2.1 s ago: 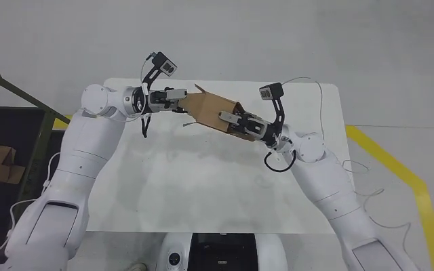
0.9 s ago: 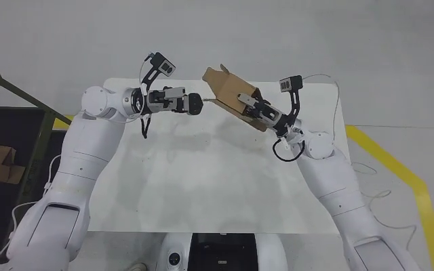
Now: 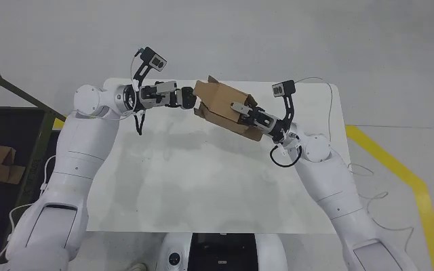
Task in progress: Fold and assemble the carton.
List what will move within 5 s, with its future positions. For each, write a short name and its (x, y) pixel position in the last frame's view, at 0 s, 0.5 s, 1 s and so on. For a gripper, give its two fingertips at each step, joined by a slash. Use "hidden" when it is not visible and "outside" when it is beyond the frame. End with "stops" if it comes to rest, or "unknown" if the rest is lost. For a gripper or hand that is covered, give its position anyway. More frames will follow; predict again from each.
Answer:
brown cardboard carton: (226, 108) (220, 110) (227, 103) (230, 101) (233, 100) (229, 109) (221, 113) (217, 114) (220, 111) (239, 96) (228, 105)
robot's left gripper: (196, 98)/(175, 86) (202, 102)/(186, 91) (204, 106)/(185, 94) (211, 108)/(197, 99) (205, 103)/(188, 92) (189, 97)/(171, 85) (203, 104)/(183, 91) stops
robot's right gripper: (231, 104)/(231, 104) (226, 108)/(226, 108) (232, 98)/(232, 98) (232, 96)/(232, 96) (236, 96)/(236, 96) (236, 107)/(236, 107) (227, 114)/(227, 114) (222, 116)/(221, 116) (225, 112)/(225, 112) (244, 94)/(244, 94) (232, 104)/(232, 104)

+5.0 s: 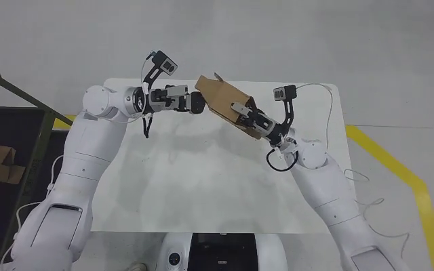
brown cardboard carton: (228, 105) (226, 107) (224, 109) (221, 114) (211, 128) (212, 121) (214, 119) (220, 116) stops
robot's left gripper: (205, 104)/(186, 90) (205, 104)/(186, 91) (209, 106)/(191, 92) (199, 95)/(178, 81) (194, 84)/(172, 70) (200, 94)/(178, 80) (206, 100)/(186, 87) (199, 97)/(189, 92) (195, 103)/(194, 101) (195, 105)/(193, 100) (199, 107)/(200, 103)
robot's right gripper: (232, 104)/(232, 104) (224, 113)/(224, 113) (226, 111)/(226, 111) (226, 114)/(225, 114) (213, 132)/(213, 132) (216, 119)/(216, 119) (216, 118)/(216, 118) (225, 115)/(224, 115) stops

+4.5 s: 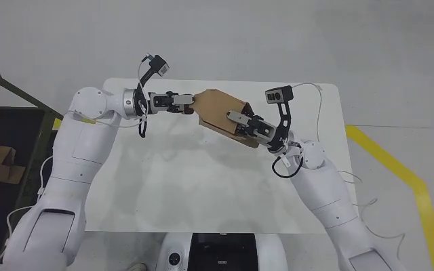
robot's left gripper: (195, 105)/(193, 100) (199, 107)/(200, 103) (201, 110)/(203, 107) (204, 110)/(204, 107) (201, 108)/(201, 105) (195, 112)/(198, 108) (198, 115)/(203, 112) (201, 116)/(206, 113) (203, 117)/(206, 114) (197, 114)/(202, 110) (203, 116)/(210, 115)

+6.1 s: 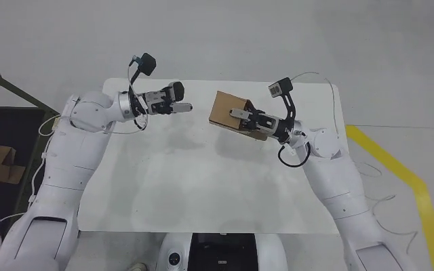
brown cardboard carton: (233, 114) (235, 110) (233, 114) (232, 113) (231, 115) (230, 117) (229, 119) (227, 120) stops
robot's left gripper: (184, 90)/(191, 109) (188, 91)/(196, 124) (195, 93)/(202, 133) (210, 96)/(214, 142) (206, 94)/(213, 138) (212, 101)/(216, 146) (212, 103)/(213, 149) (209, 102)/(209, 149) (212, 107)/(212, 141) stops
robot's right gripper: (230, 111)/(230, 112) (234, 106)/(234, 106) (231, 110)/(231, 110) (231, 107)/(231, 107) (231, 106)/(230, 106) (231, 111)/(230, 112) (233, 112)/(232, 112) (229, 114)/(229, 114) (227, 114)/(227, 114) (232, 109)/(221, 119) (251, 101)/(219, 125)

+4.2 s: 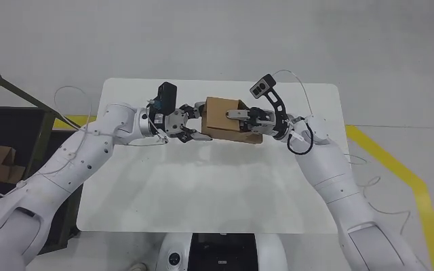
brown cardboard carton: (226, 120) (226, 121) (227, 123) (228, 124) (225, 124) (222, 121) (220, 117) (218, 116) (216, 114) (216, 117) (217, 121)
robot's left gripper: (212, 108)/(212, 140) (212, 110)/(211, 141) (214, 110)/(213, 143) (215, 111)/(214, 142) (215, 110)/(214, 141) (213, 109)/(213, 137) (207, 107)/(208, 133) (192, 96)/(197, 120) (203, 105)/(206, 130) (205, 107)/(207, 131) (208, 115)/(210, 140)
robot's right gripper: (226, 114)/(226, 115) (244, 103)/(221, 121) (245, 102)/(215, 126) (239, 102)/(211, 127) (241, 99)/(213, 125) (236, 96)/(210, 122) (247, 98)/(226, 116) (255, 111)/(238, 121) (245, 116)/(228, 122) (246, 112)/(229, 116) (249, 111)/(237, 105)

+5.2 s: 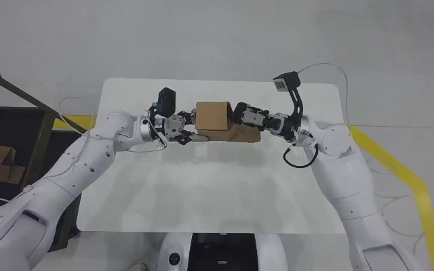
robot's right gripper: (245, 117)/(232, 111) (260, 105)/(245, 102) (258, 110)/(249, 123) (257, 110)/(236, 123) (246, 111)/(231, 121) (253, 109)/(235, 120) (236, 112)/(233, 116) (235, 115)/(235, 118) stops

